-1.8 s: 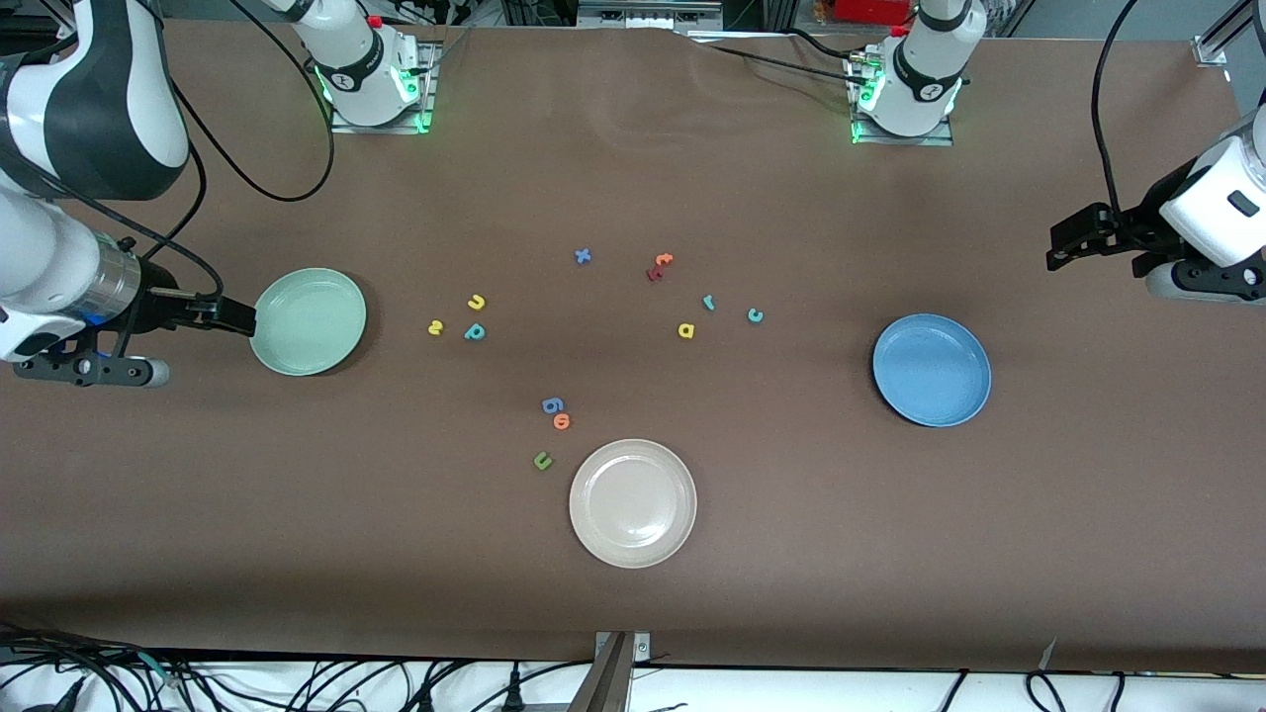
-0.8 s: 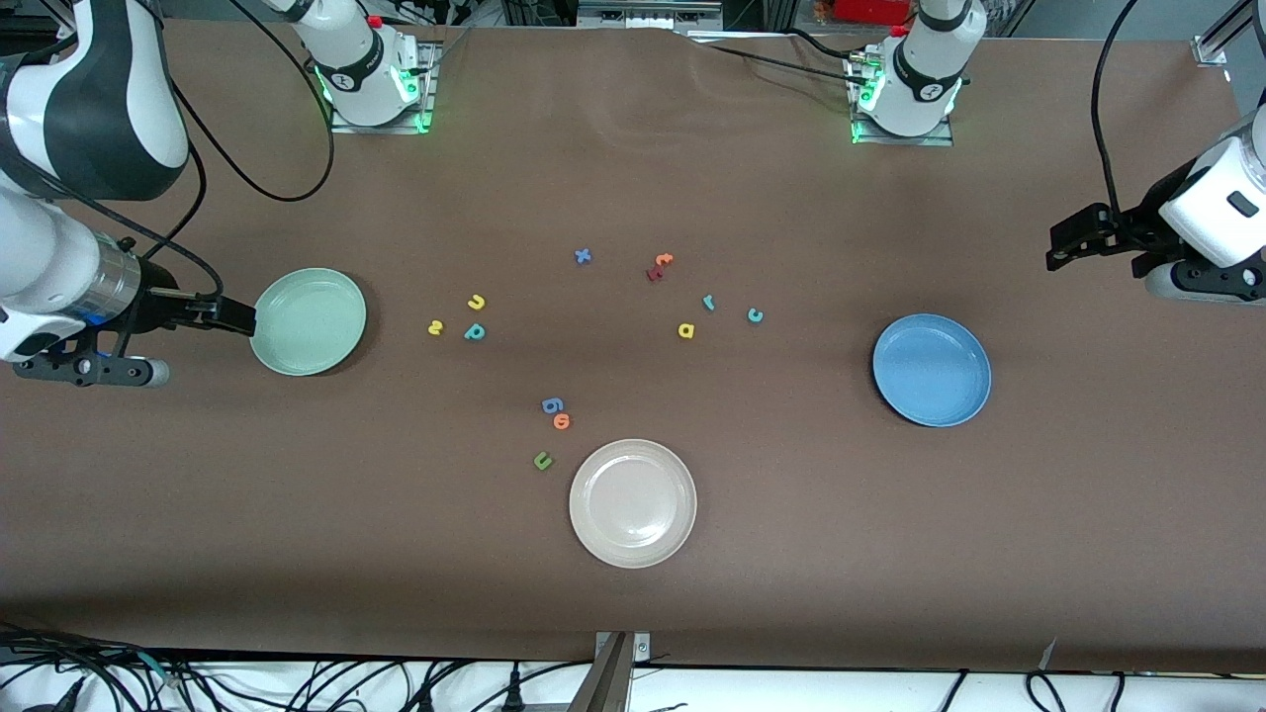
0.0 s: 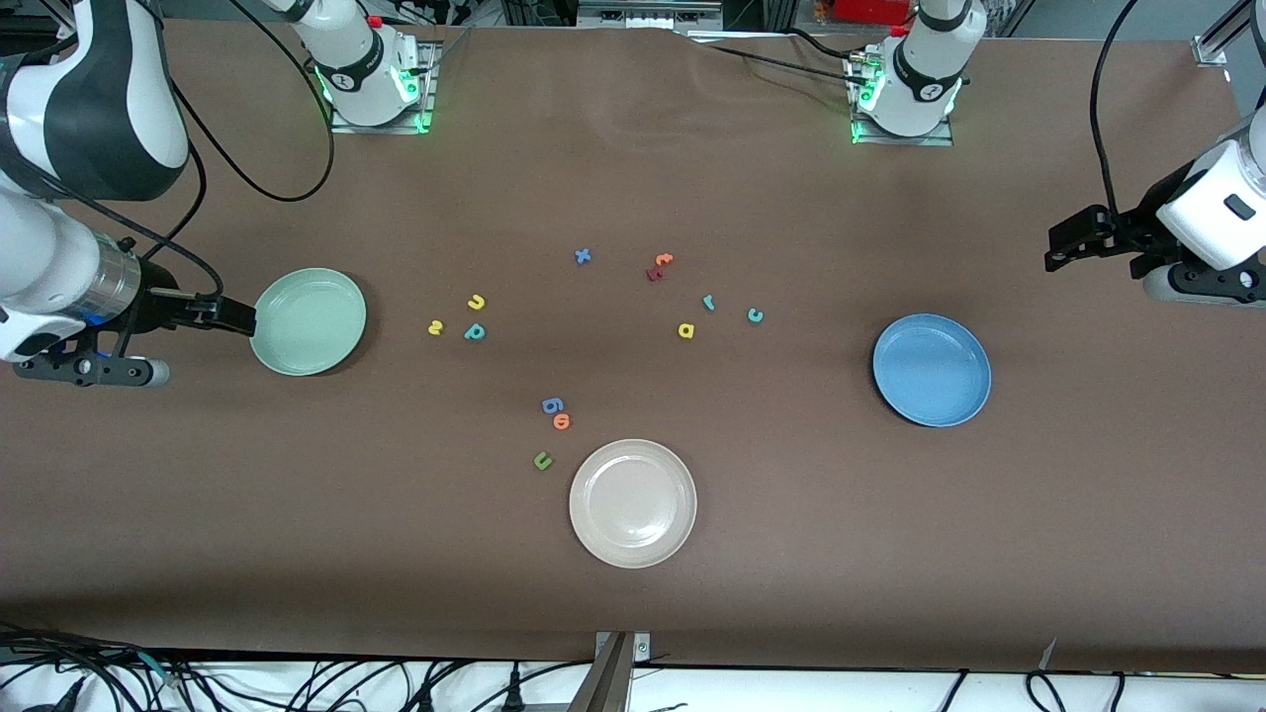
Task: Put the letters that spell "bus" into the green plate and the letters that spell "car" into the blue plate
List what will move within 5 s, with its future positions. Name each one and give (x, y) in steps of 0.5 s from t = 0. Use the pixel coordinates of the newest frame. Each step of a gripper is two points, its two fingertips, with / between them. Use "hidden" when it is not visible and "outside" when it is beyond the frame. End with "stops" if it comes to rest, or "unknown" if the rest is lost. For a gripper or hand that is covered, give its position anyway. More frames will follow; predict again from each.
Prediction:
robot's right gripper: (179, 323)/(250, 328) (179, 323)/(250, 329) (179, 323)/(250, 329) (212, 314)/(281, 323) (330, 309)/(389, 326) (414, 301)/(463, 320) (436, 291)/(478, 312) (449, 293)/(488, 314) (457, 294)/(491, 313) (465, 299)/(487, 311) (473, 303)/(483, 310)

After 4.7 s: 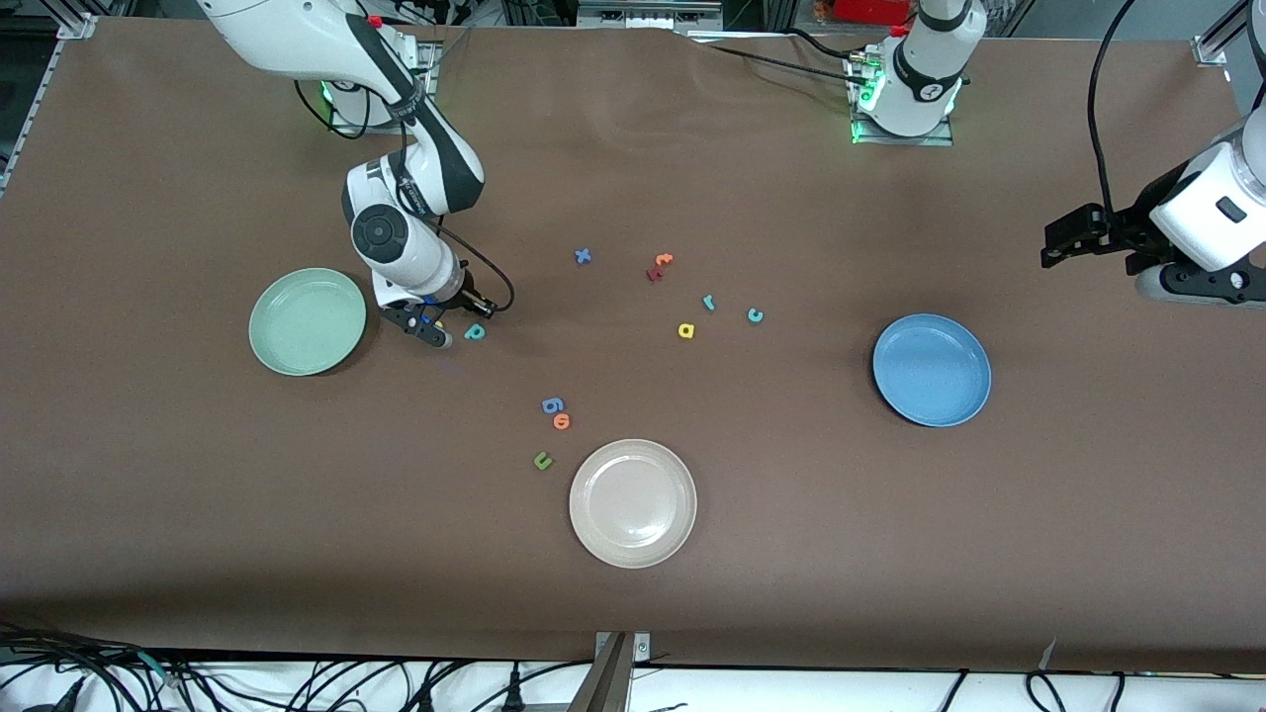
yellow letter u: hidden hidden (374, 303) (311, 309) hidden hidden hidden hidden (289, 316) stops
robot's left gripper: (1046, 259)/(1124, 266) (1046, 259)/(1124, 266) (1047, 259)/(1125, 266) (1047, 259)/(1125, 266) (1047, 259)/(1125, 266) (1047, 259)/(1125, 266) (1046, 259)/(1125, 266) (1046, 259)/(1124, 266) (1045, 259)/(1123, 266) (1030, 265)/(1106, 273) (1009, 286)/(1081, 294)
robot's right gripper: (472, 303)/(484, 310) (470, 301)/(482, 308) (387, 305)/(401, 311) (298, 313)/(312, 316) (278, 318)/(292, 320) (273, 320)/(317, 324) (331, 316)/(381, 329) (393, 314)/(438, 331) (409, 313)/(451, 329) (422, 319)/(446, 327) (430, 322)/(440, 325)

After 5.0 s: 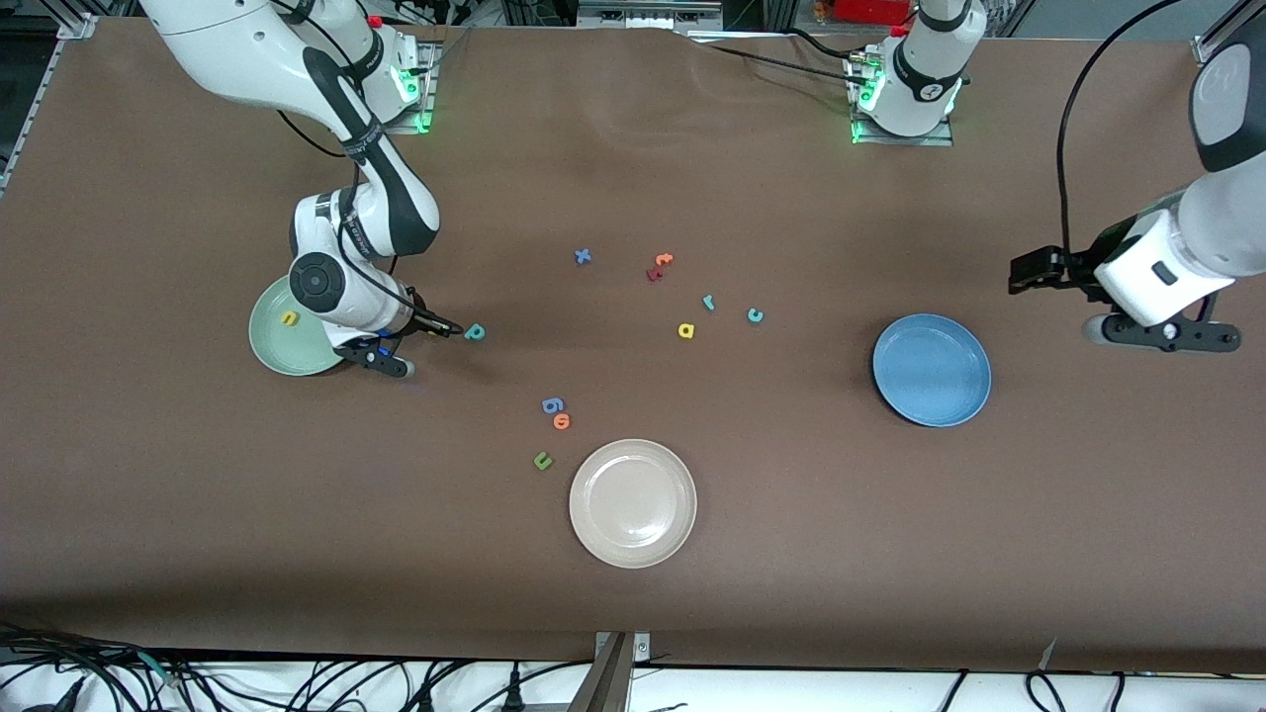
robot's left gripper: (1012, 285)/(1085, 293) (878, 304)/(942, 311) (776, 299)/(831, 302) (751, 291)/(802, 289) (739, 307)/(787, 302) (738, 314)/(775, 308) (744, 315)/(763, 312) (742, 316)/(757, 314) (759, 328)/(774, 325) (814, 343)/(831, 343) (900, 363)/(916, 369)
robot's right gripper: (431, 322)/(440, 325) (399, 315)/(409, 319) (305, 304)/(315, 307) (302, 306)/(315, 308) (281, 306)/(327, 315) (336, 316)/(385, 332) (430, 318)/(472, 345) (454, 324)/(492, 351) (462, 323)/(494, 349) stops

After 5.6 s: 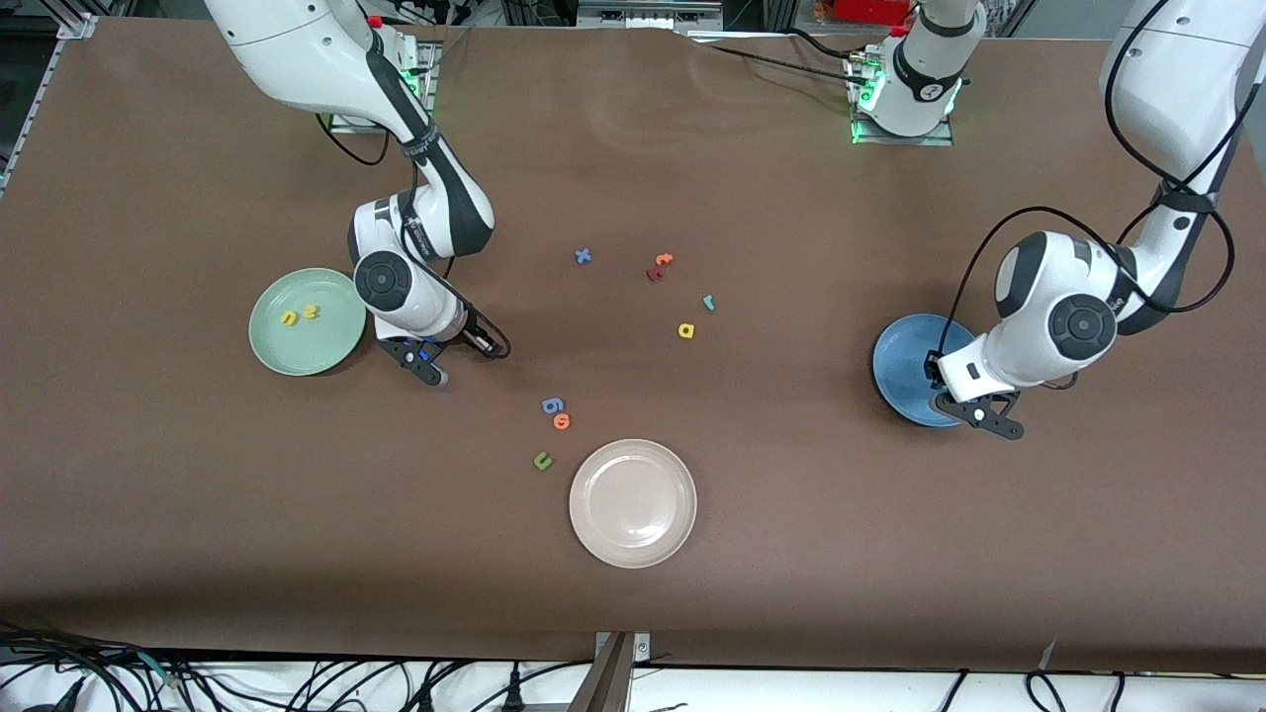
teal letter b: hidden hidden (380, 305) (332, 301) hidden hidden hidden (334, 312) stops
robot's left gripper: (936, 383)/(952, 390) (903, 374)/(944, 390) (789, 339)/(840, 347) (712, 314)/(760, 301) (693, 310)/(737, 293) (694, 311)/(731, 295) (698, 308)/(717, 299) (703, 305)/(710, 302) (716, 322)/(722, 318) (794, 356)/(803, 355) (905, 367)/(913, 369)
robot's right gripper: (470, 329)/(490, 344) (471, 328)/(482, 337) (375, 307)/(389, 315) (315, 307)/(329, 312) (326, 307)/(340, 312) (309, 311)/(343, 322) (238, 311)/(290, 326) (197, 308)/(259, 319) (192, 315)/(258, 319) (172, 326)/(243, 328) (165, 325)/(234, 326)

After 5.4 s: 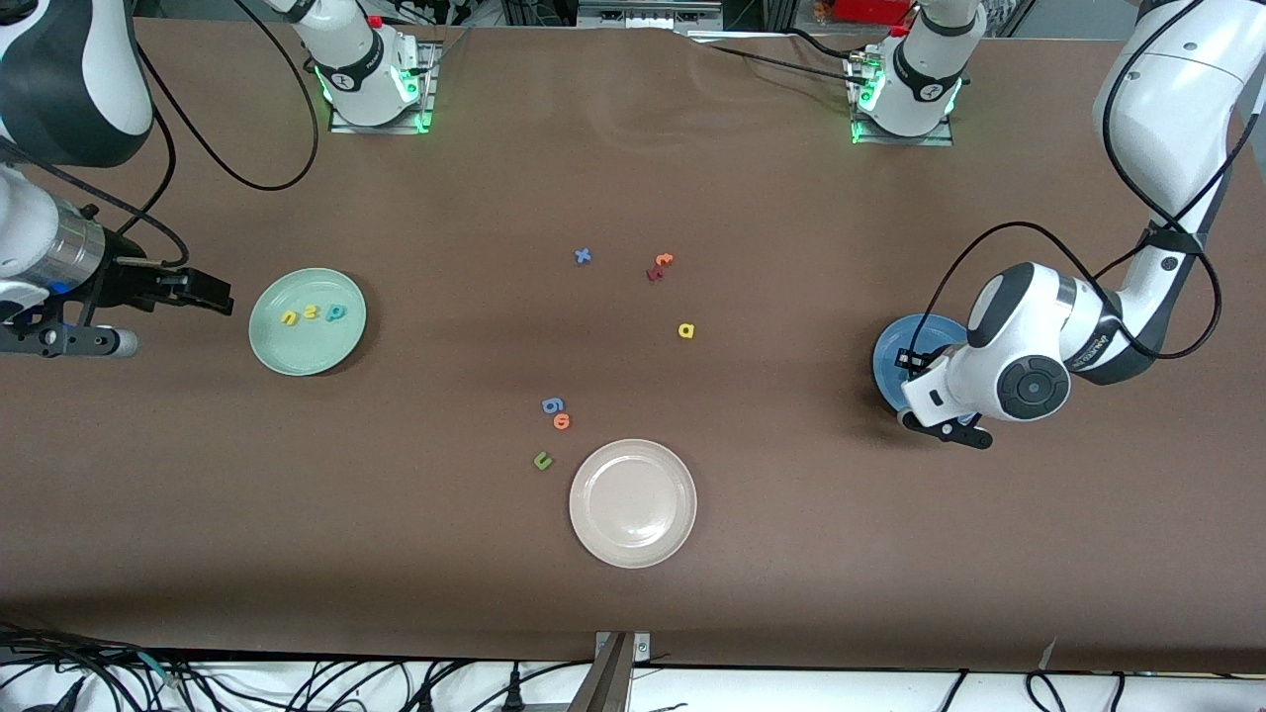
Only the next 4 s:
robot's left gripper: (912, 361)/(933, 367) (836, 356)/(890, 361) (718, 340)/(770, 336) (677, 324)/(727, 319) (675, 331)/(722, 326) (673, 329)/(705, 323) (681, 332)/(696, 330) (709, 351)/(724, 348) (826, 372)/(843, 372)

